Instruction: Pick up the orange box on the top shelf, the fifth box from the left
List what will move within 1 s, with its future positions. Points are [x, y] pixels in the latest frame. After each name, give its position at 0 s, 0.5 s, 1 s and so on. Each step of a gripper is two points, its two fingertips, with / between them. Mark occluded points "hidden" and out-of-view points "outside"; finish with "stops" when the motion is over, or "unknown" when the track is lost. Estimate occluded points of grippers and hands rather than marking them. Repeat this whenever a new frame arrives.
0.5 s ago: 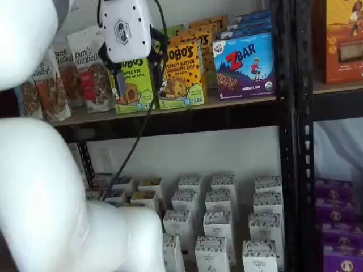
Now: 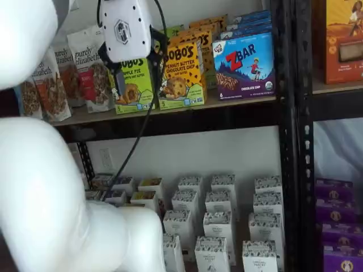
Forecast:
gripper: [125, 91]/[158, 87] [131, 87]/[164, 81] [141, 76]/[172, 69]

